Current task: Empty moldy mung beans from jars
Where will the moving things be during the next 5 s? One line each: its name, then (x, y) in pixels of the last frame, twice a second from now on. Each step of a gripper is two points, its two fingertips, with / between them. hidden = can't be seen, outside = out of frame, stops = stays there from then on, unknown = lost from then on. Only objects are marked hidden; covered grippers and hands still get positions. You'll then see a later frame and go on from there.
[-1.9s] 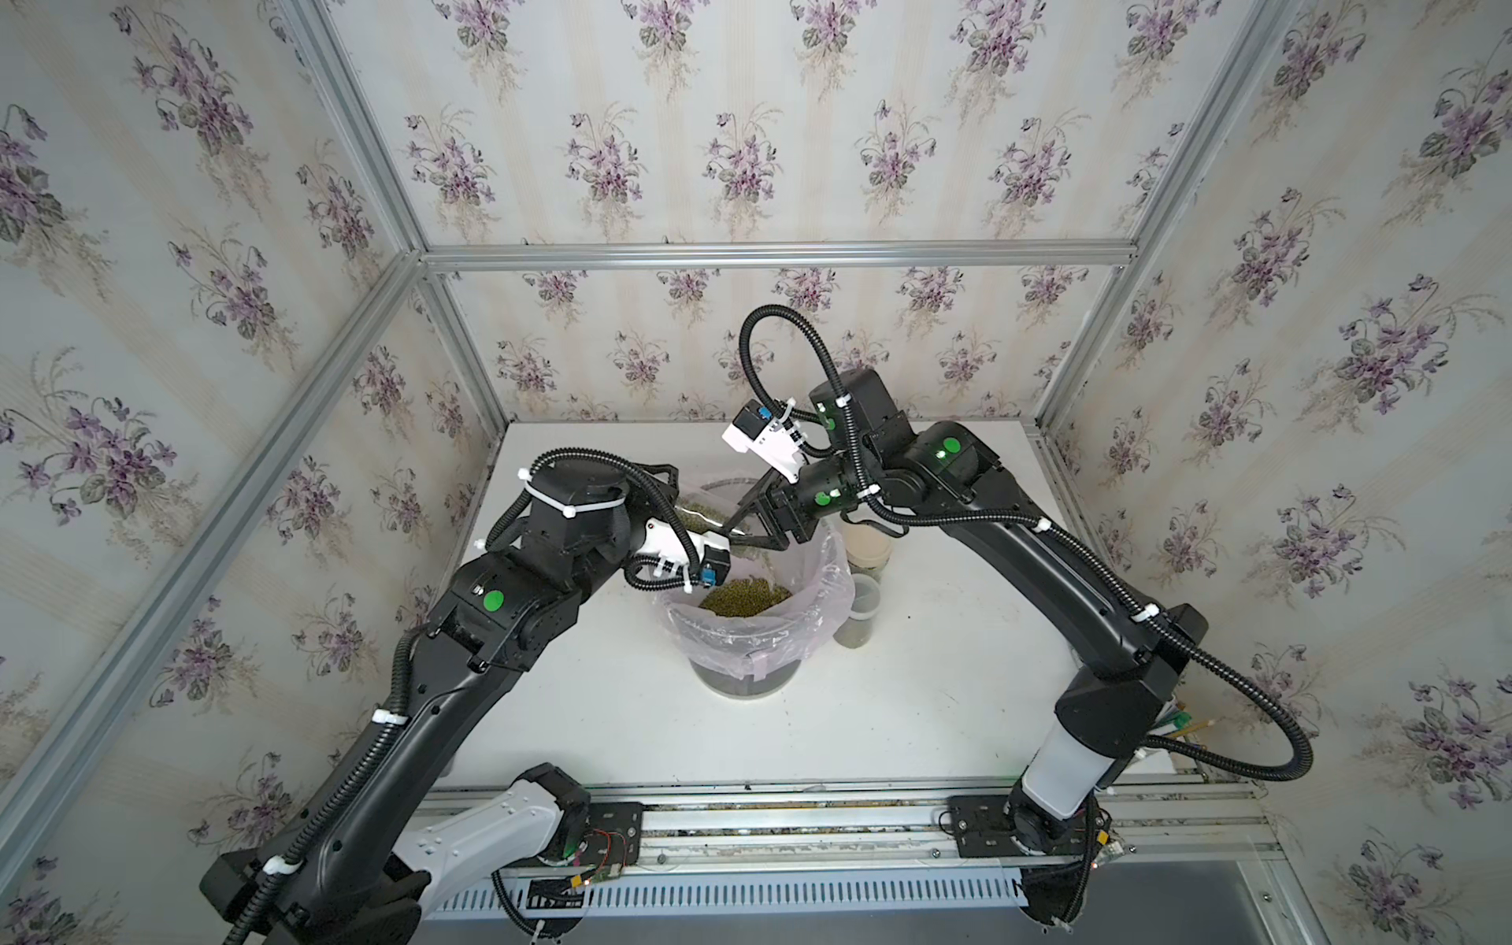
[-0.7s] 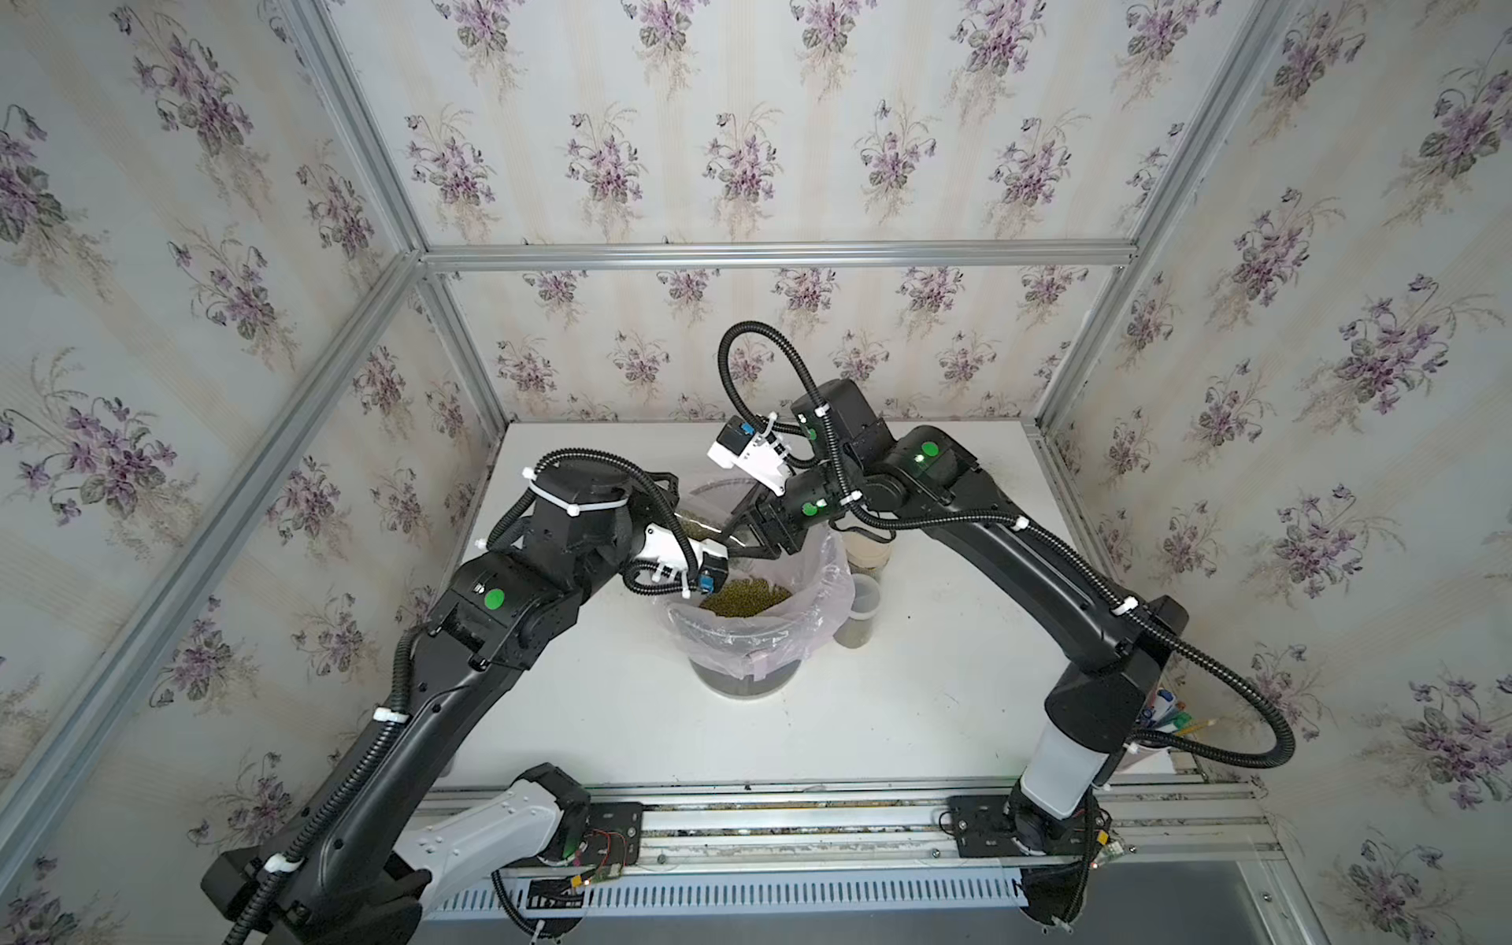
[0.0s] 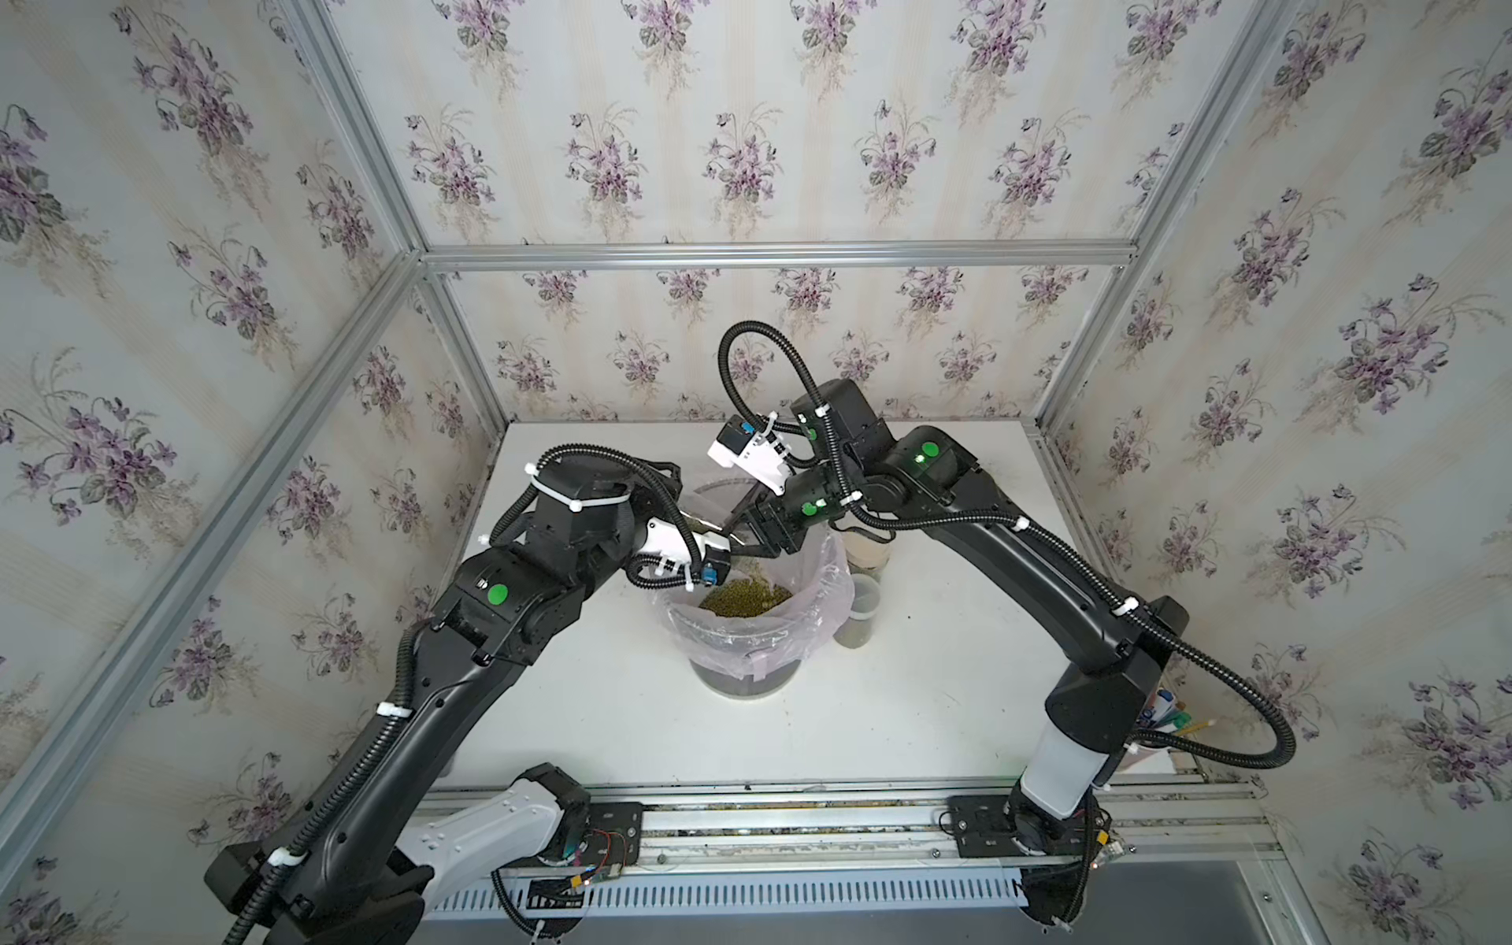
tall clear jar without lid: (709, 529) (710, 525) (710, 516) (708, 501) (704, 487) (697, 477) (695, 468) (695, 459) stops
robot's left gripper: (676, 468)/(658, 512) (679, 446)/(656, 511) (664, 449)/(646, 515) (640, 439)/(649, 510) (602, 419)/(648, 485) (511, 410)/(603, 438) (514, 431)/(607, 445) (509, 448)/(602, 456) stops
robot's right gripper: (714, 548)/(726, 528) (713, 545)/(725, 526) (719, 536)/(732, 518) (730, 522)/(743, 505) (725, 514)/(739, 498) (722, 512)/(736, 496) (718, 506)/(733, 491) (721, 498)/(737, 483) stops

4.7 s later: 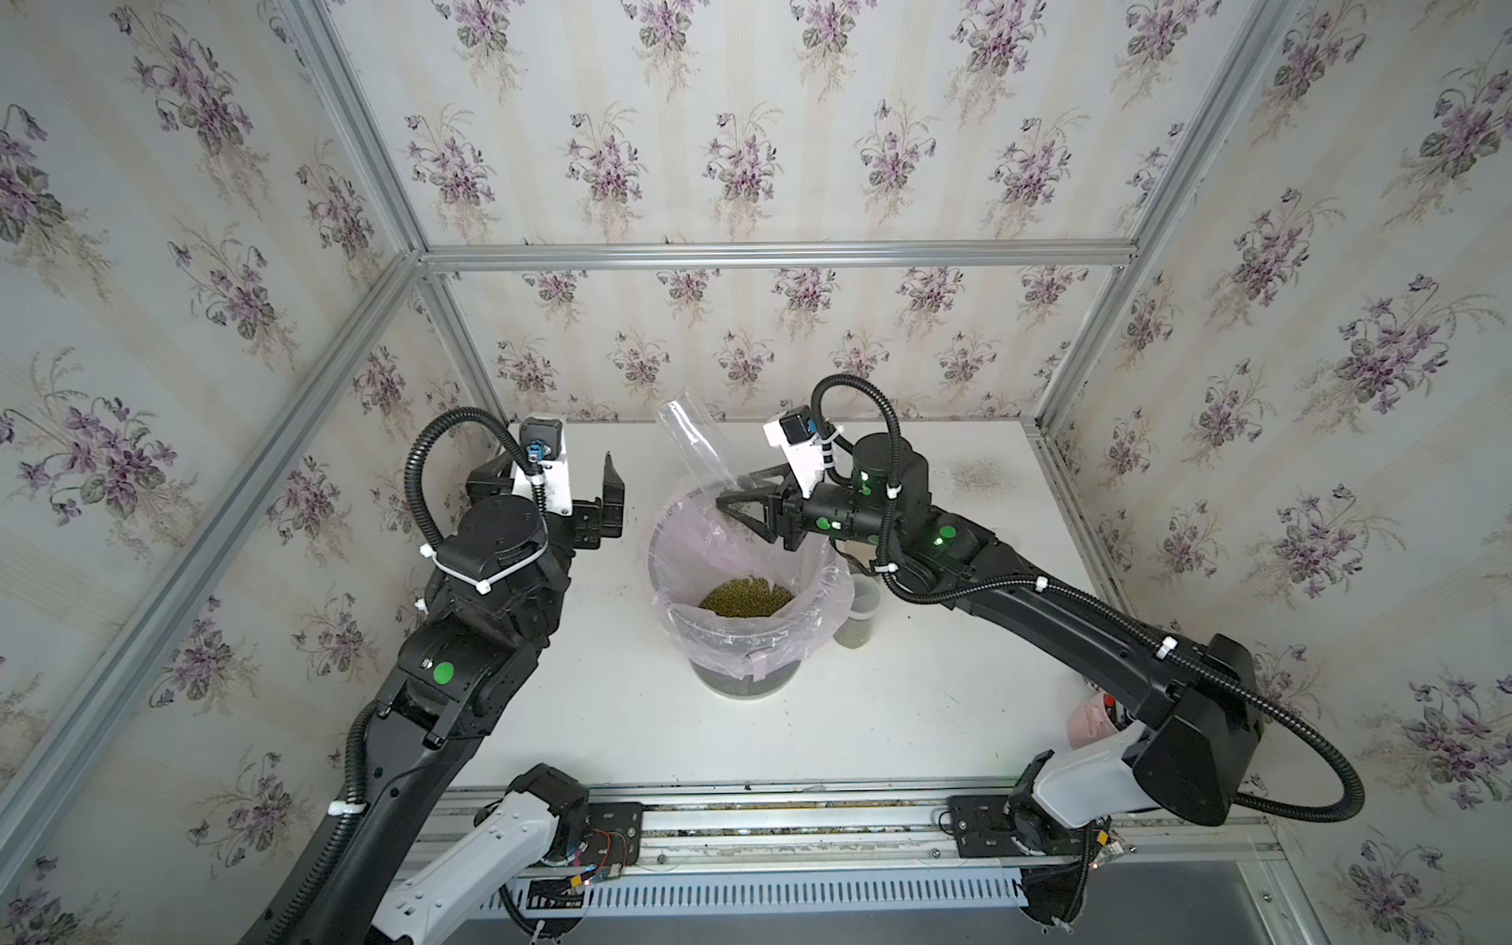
tall clear jar without lid: (699, 451) (698, 447) (697, 442) (700, 452) (698, 447) (697, 437) (692, 407) (753, 389) (858, 380) (952, 381) (997, 418)
robot's right gripper: (722, 500)/(737, 483) (719, 499)/(735, 480) (713, 492)/(731, 472) (718, 508)/(735, 487) (714, 501)/(732, 482) (713, 500)/(731, 480) (699, 467)/(718, 450) (794, 404)/(818, 396) (925, 414)/(951, 417) (934, 419)/(959, 424) (972, 455)/(998, 462)

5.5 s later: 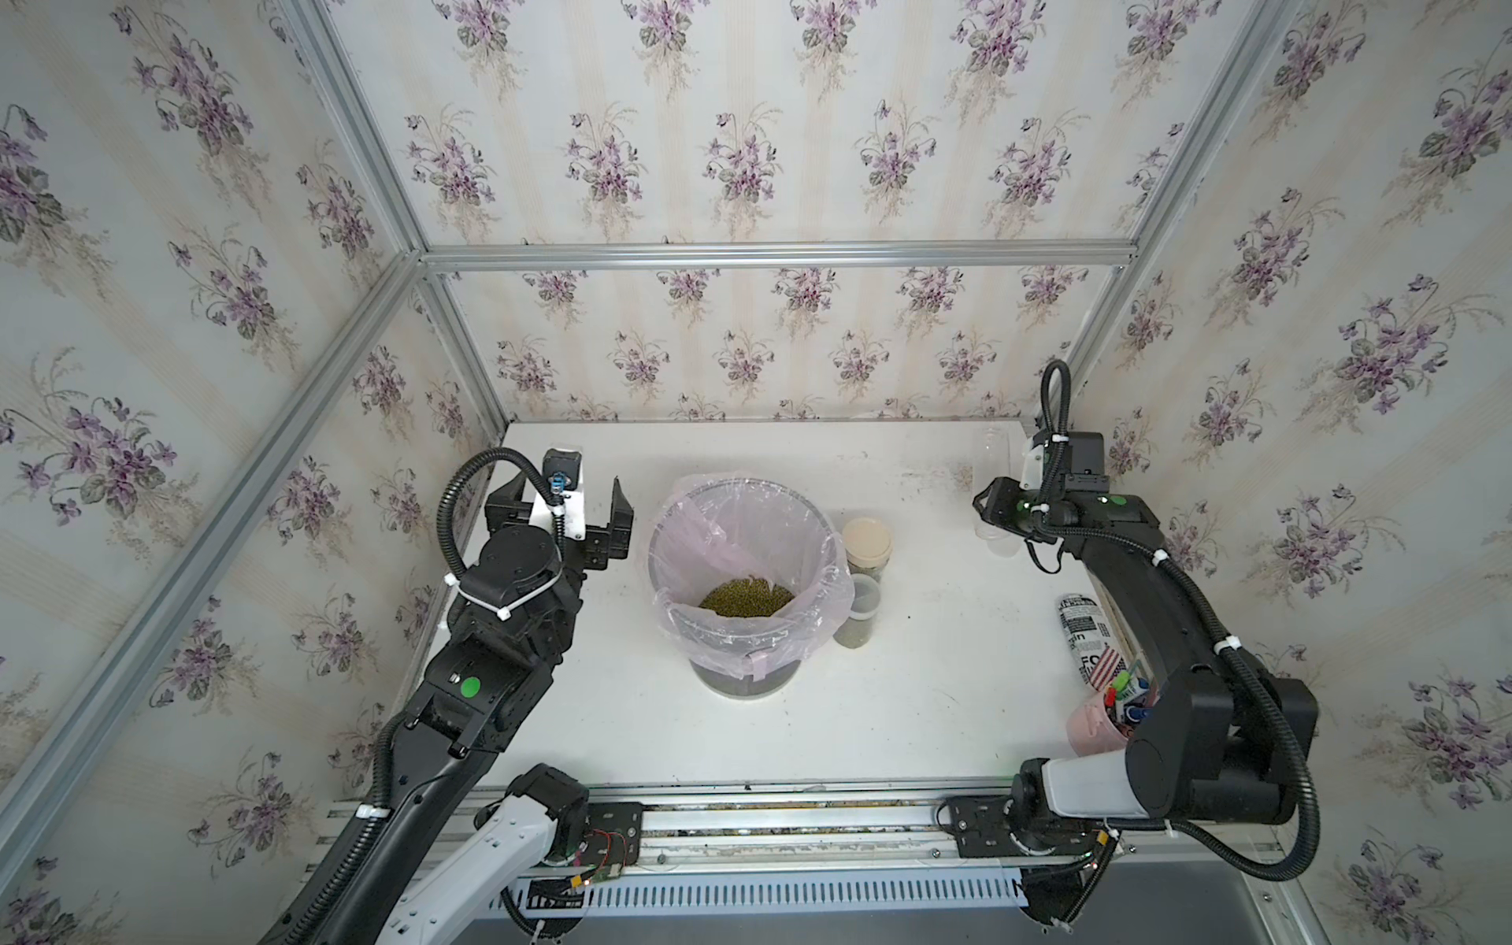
tall clear jar without lid: (999, 487) (982, 522) (981, 534) (984, 537) (985, 539) (985, 539) (985, 541) (980, 541) (965, 537) (937, 531) (905, 522)
robot's right gripper: (980, 502)/(1005, 512) (967, 545)/(992, 555) (967, 541)/(992, 549) (974, 554)/(1000, 561) (973, 558)/(999, 564) (970, 560)/(1000, 567) (972, 557)/(1009, 566) (977, 521)/(1016, 530) (959, 494)/(998, 502) (916, 516)/(948, 523) (911, 513)/(943, 519)

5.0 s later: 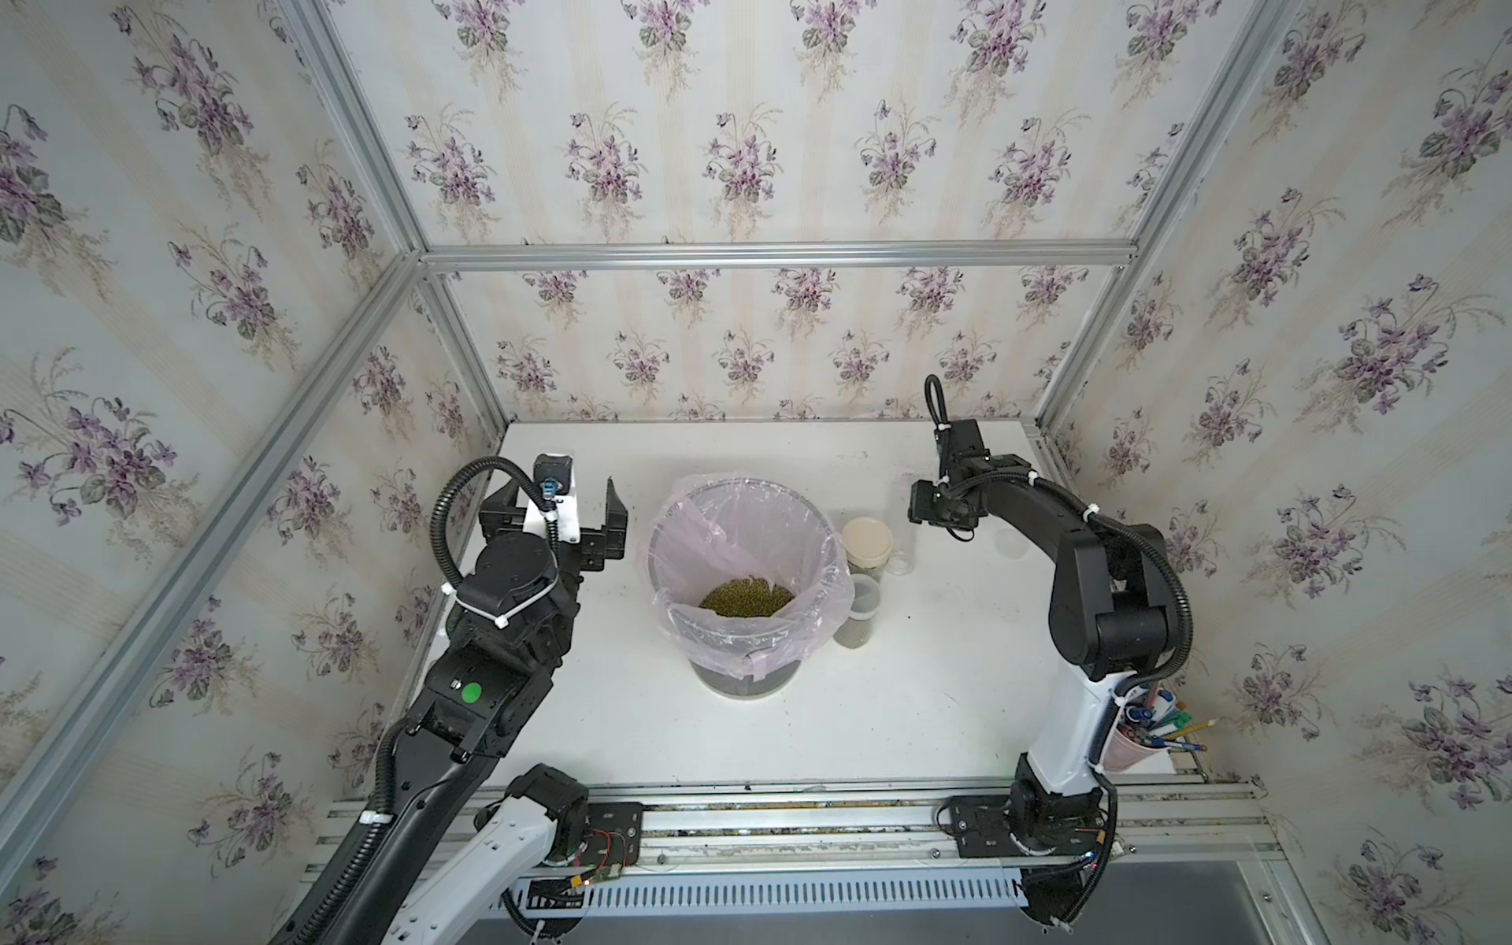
tall clear jar without lid: (905, 522) (903, 522) (938, 532) (950, 533) (946, 532) (933, 529) (920, 526) stops
robot's right gripper: (911, 513)/(943, 519) (921, 493)/(955, 498) (886, 490)/(923, 491) (859, 503)/(915, 504) (845, 534)/(903, 526) (841, 539)/(899, 529) (838, 551)/(895, 538) (841, 557)/(892, 545) stops

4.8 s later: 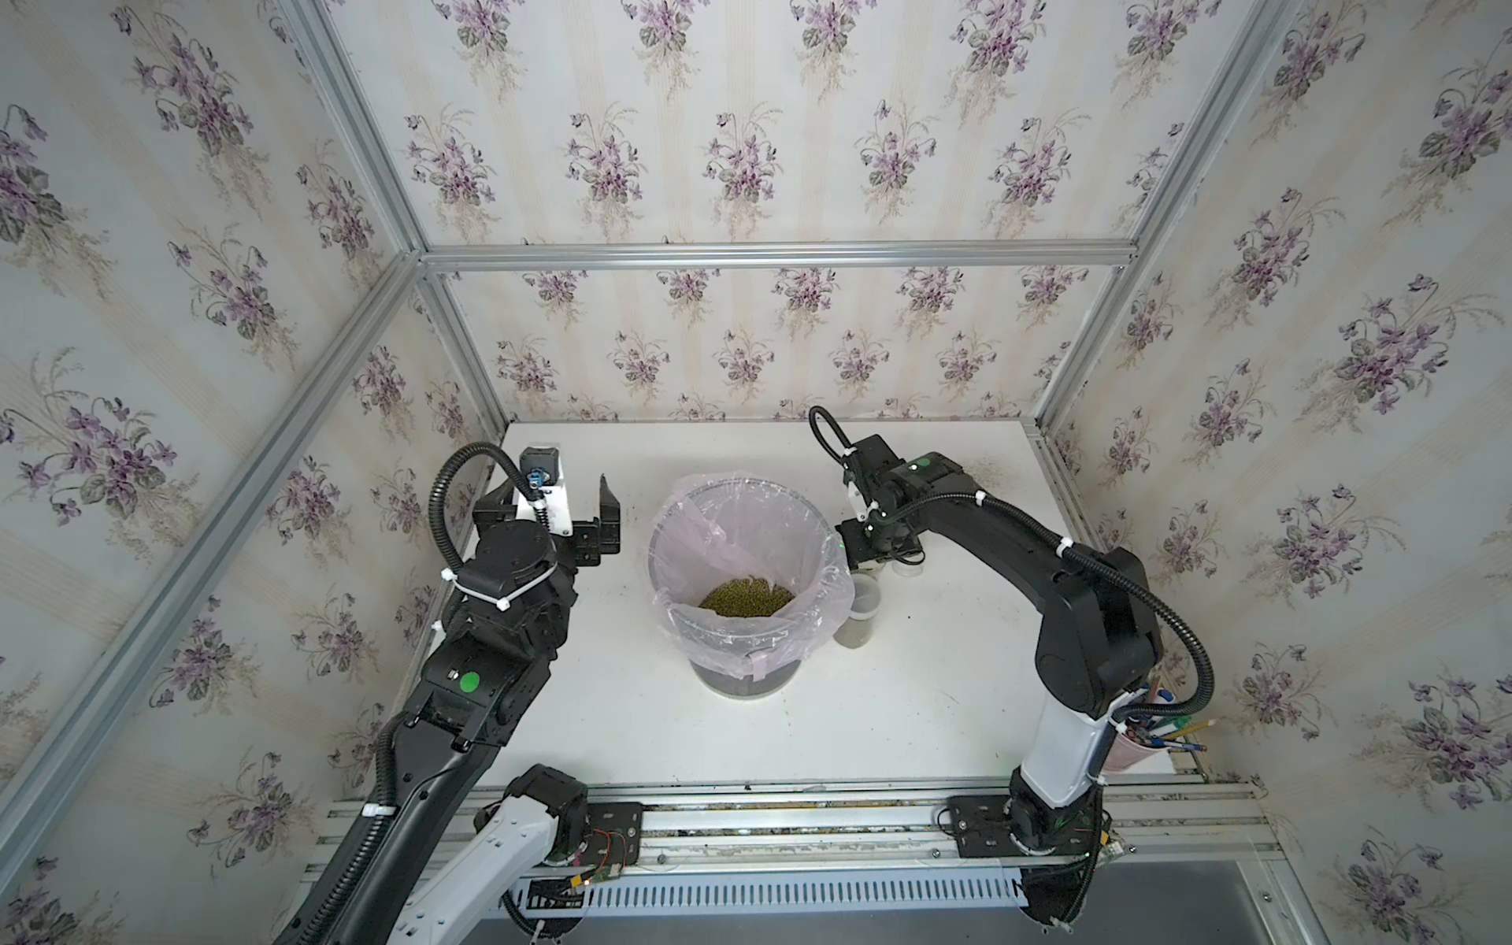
mung bean jar with beige lid: (865, 555) (863, 547) (860, 534) (857, 520) (855, 498) (850, 459) (850, 442) (846, 435) (836, 422) (826, 412) (817, 413)
robot's left gripper: (514, 480)/(600, 481) (515, 481)/(601, 481) (517, 480)/(603, 481) (515, 480)/(601, 481) (516, 480)/(602, 481) (512, 456)/(601, 458) (553, 441)/(636, 451) (593, 448)/(669, 469) (636, 448)/(703, 481) (668, 447)/(723, 508) (706, 431)/(748, 505)
robot's right gripper: (842, 563)/(885, 553) (843, 552)/(886, 542) (840, 520)/(884, 512) (838, 520)/(881, 512) (842, 496)/(886, 491) (842, 447)/(887, 442) (845, 439)/(890, 435) (845, 432)/(889, 428) (832, 421)/(870, 419) stops

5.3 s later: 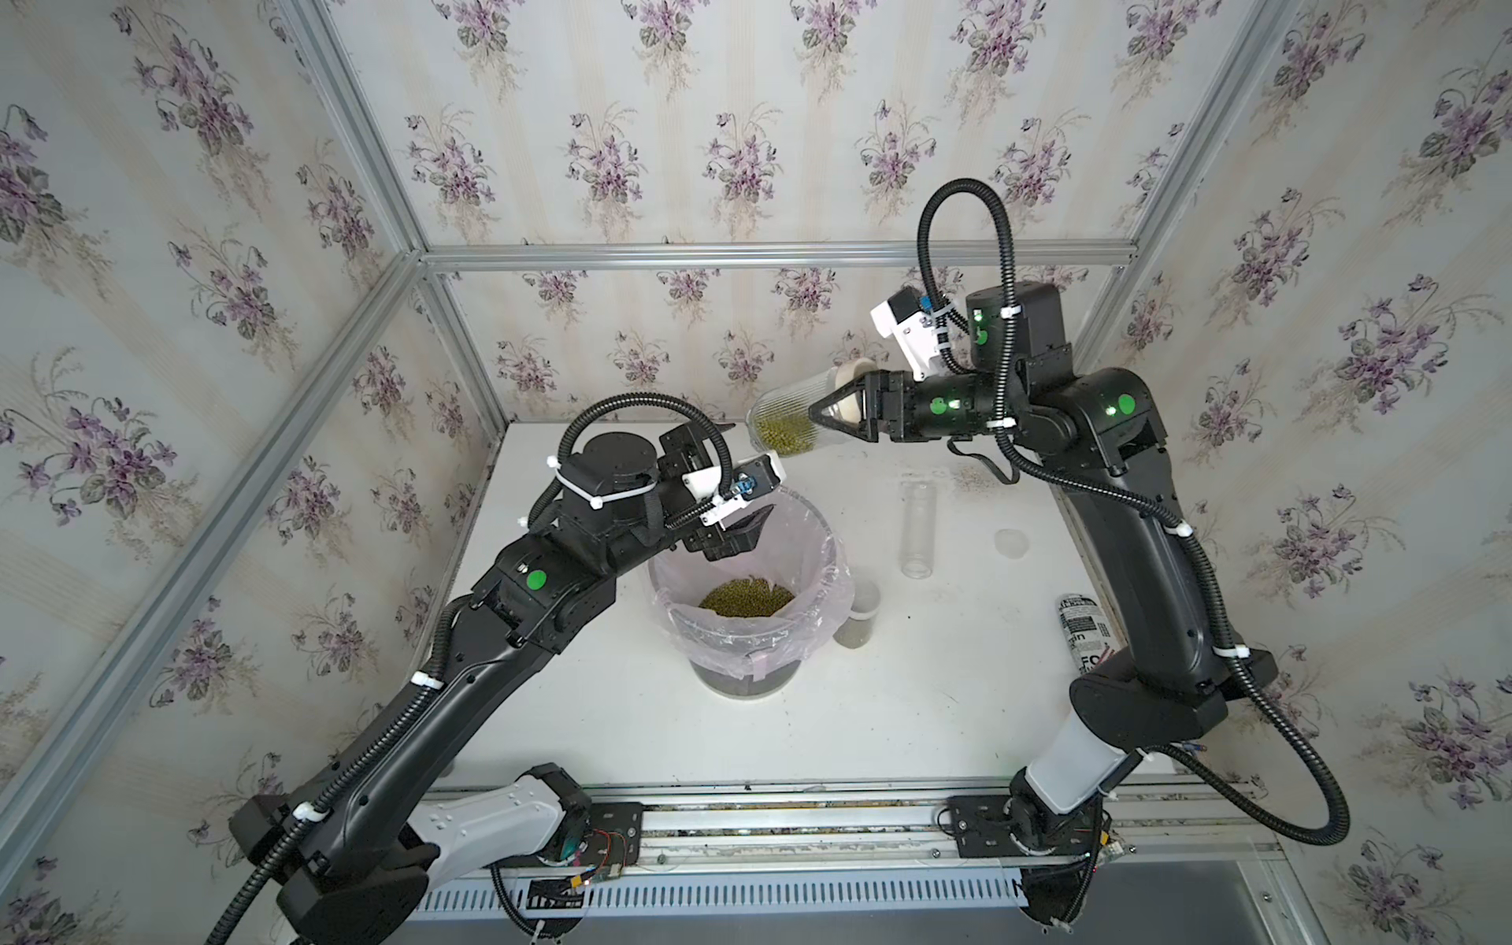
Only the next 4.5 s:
mung bean jar with beige lid: (808, 413) (784, 430) (776, 435) (774, 436) (771, 441) stops
robot's right gripper: (816, 411)/(849, 413) (789, 433)/(824, 433) (780, 439)/(816, 438) (776, 444)/(809, 442) (777, 455)/(808, 453) (772, 452)/(801, 451) stops

